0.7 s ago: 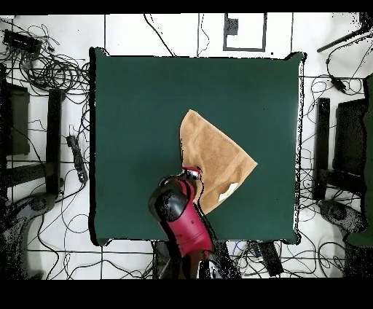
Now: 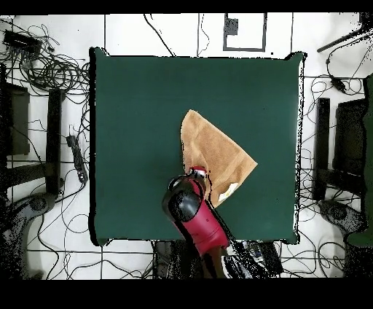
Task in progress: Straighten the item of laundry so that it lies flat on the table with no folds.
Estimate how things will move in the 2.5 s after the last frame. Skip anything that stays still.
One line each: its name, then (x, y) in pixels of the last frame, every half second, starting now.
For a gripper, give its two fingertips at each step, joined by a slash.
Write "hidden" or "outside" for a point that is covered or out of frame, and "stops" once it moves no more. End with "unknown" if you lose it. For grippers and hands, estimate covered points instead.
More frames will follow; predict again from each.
tan towel with white label: (212, 161) (209, 167) (210, 173) stops
gripper: (206, 171)/(204, 182) (196, 184)/(195, 190) (197, 193)/(197, 193) (207, 192)/(207, 192) (210, 193)/(210, 193) (206, 194)/(206, 194)

